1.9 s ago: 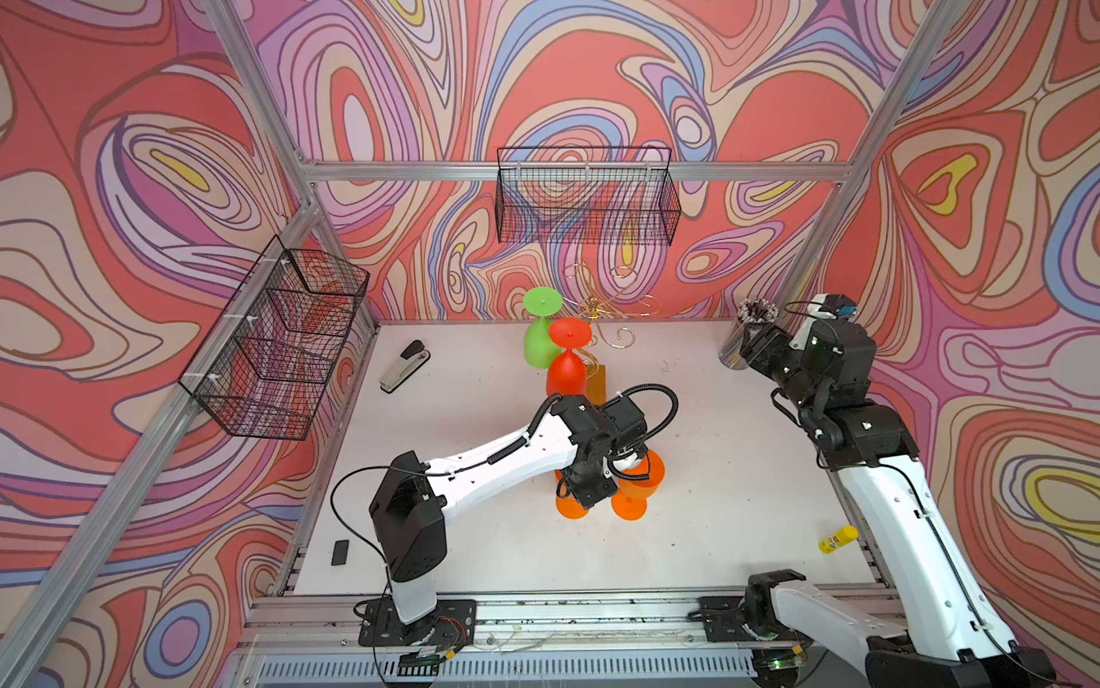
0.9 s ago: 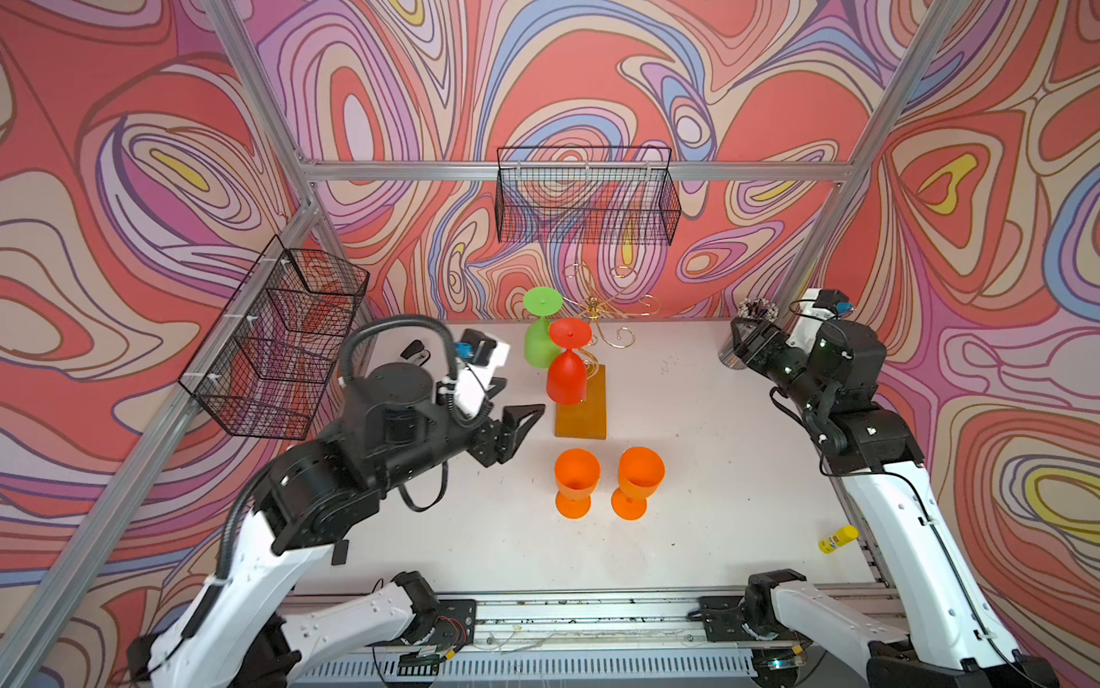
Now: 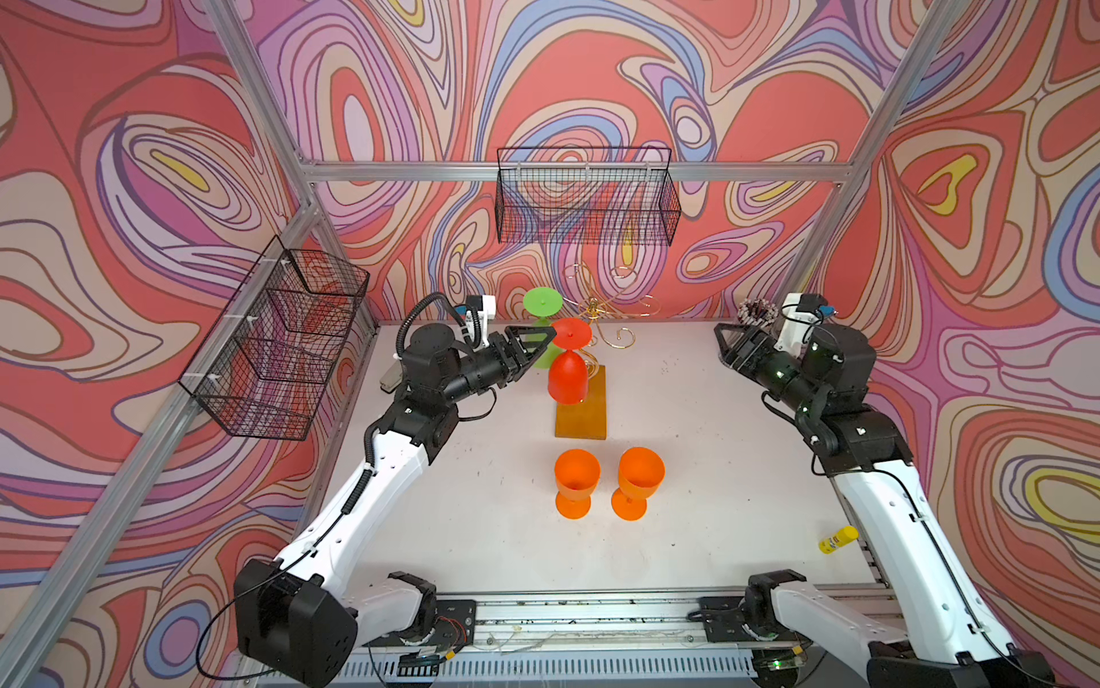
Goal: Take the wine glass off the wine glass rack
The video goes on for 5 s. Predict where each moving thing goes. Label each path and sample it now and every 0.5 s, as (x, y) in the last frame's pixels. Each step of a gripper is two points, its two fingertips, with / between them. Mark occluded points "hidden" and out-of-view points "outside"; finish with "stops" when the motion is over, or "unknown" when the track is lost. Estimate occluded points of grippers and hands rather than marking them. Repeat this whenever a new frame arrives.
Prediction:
red wine glass: (567, 365) (567, 365) (567, 365) (567, 365) (567, 365) (567, 364) (569, 360) (572, 353) (574, 348) (573, 342) (565, 343)
robot's left gripper: (545, 345)/(553, 332) (547, 346)/(553, 332) (551, 354)/(555, 338) (557, 352)/(560, 336) (564, 351)/(566, 338) (566, 348)/(568, 340) (567, 347)/(568, 341) stops

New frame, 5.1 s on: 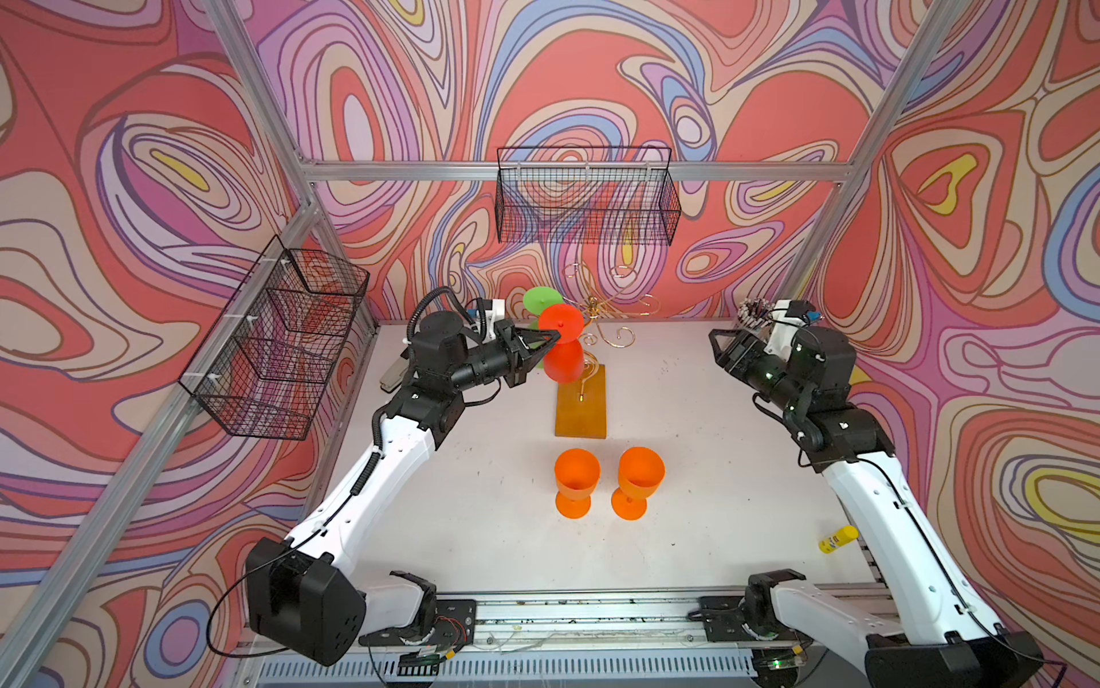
red wine glass: (562, 344) (557, 346) (553, 344) (552, 345) (552, 346) (556, 346) (566, 346) (576, 348) (573, 351) (590, 328) (607, 304)
robot's left gripper: (558, 338)/(558, 337) (552, 337)/(552, 336) (550, 330)/(550, 329) (549, 331)/(549, 330) (550, 331)/(551, 330) (553, 331)/(553, 330) (567, 332)/(567, 330) (575, 334)/(575, 333) (568, 342)/(568, 341) (562, 341)/(562, 340) (574, 307)/(573, 306)
robot's right gripper: (712, 333)/(732, 346) (711, 334)/(732, 347) (713, 334)/(733, 347) (713, 336)/(733, 350) (712, 338)/(732, 351) (712, 337)/(732, 350) (712, 337)/(732, 350) (712, 337)/(732, 350) (712, 337)/(732, 350) (709, 333)/(727, 345) (700, 301)/(700, 309)

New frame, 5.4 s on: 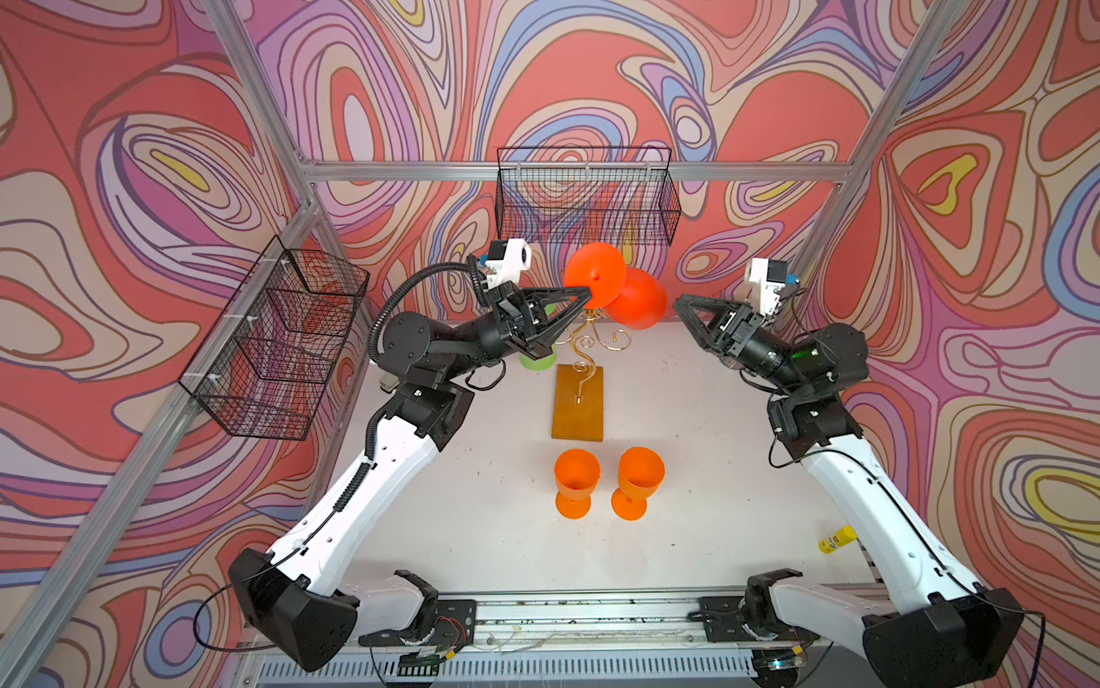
red wine glass: (619, 287) (620, 280) (625, 279) (634, 288) (639, 292) (645, 279) (617, 307) (567, 370) (516, 432) (515, 457) (523, 458)
robot's left gripper: (590, 297)/(590, 296) (591, 292)/(590, 292) (591, 289)/(590, 288) (579, 287)/(577, 286) (585, 321)/(569, 303) (583, 333)/(567, 318) (469, 333)/(481, 349) (428, 358)/(462, 360) (403, 365)/(440, 365) stops
robot's right gripper: (680, 297)/(675, 303) (662, 295)/(653, 298) (666, 301)/(660, 300) (678, 306)/(677, 305) (670, 307)/(670, 307) (671, 301)/(671, 301) (689, 280)/(689, 280) (564, 354)/(564, 354) (527, 437)/(527, 437) (515, 468)/(515, 468) (516, 470)/(516, 470)

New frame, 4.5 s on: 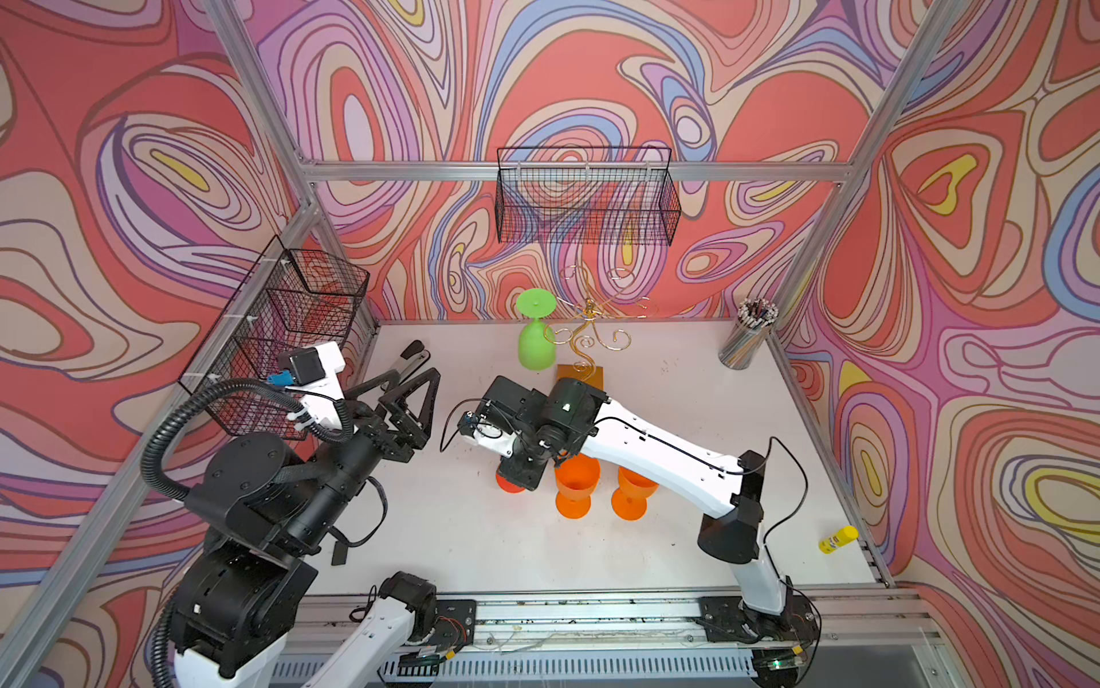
robot's left gripper: (400, 371)/(436, 370) (402, 372)/(438, 371) (403, 372)/(439, 372) (401, 373)/(438, 373) (403, 374)/(440, 374) (408, 375)/(445, 375) (427, 366)/(461, 362) (482, 340)/(497, 324) (508, 329)/(512, 309) (516, 327)/(519, 308) (522, 314)/(522, 298)
robot's right gripper: (515, 468)/(515, 468) (516, 469)/(516, 469) (517, 467)/(517, 467) (514, 478)/(521, 462) (515, 478)/(524, 458) (520, 454)/(532, 434) (554, 457)/(566, 435) (624, 430)/(637, 409) (646, 405)/(662, 385) (633, 399)/(651, 380) (628, 397)/(645, 379)

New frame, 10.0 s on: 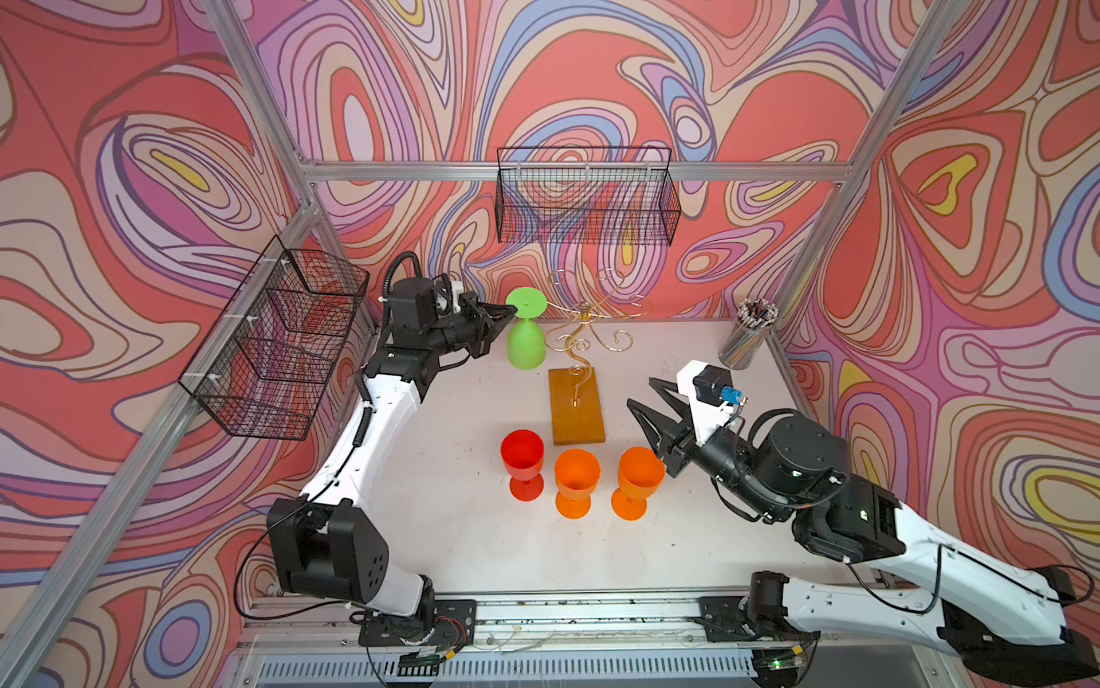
green wine glass: (526, 330) (526, 325) (529, 320) (543, 321) (546, 328) (543, 339) (534, 347) (523, 342) (527, 313) (530, 292) (532, 288)
robot's left gripper: (515, 312)/(515, 310) (514, 308)/(514, 307) (515, 300)/(515, 299) (531, 302)/(531, 301) (533, 307)/(533, 306) (530, 324)/(530, 322) (514, 337)/(515, 335) (499, 338)/(499, 336) (492, 320)/(492, 319) (486, 295)/(485, 294) (486, 300)/(485, 299)
robot's right gripper: (630, 401)/(650, 384) (632, 400)/(652, 383) (630, 400)/(650, 383) (627, 401)/(647, 384) (625, 401)/(645, 384) (623, 402)/(643, 384) (619, 403)/(639, 385) (607, 397)/(633, 375) (597, 350)/(619, 334) (599, 326)/(606, 313) (574, 315)/(573, 302)

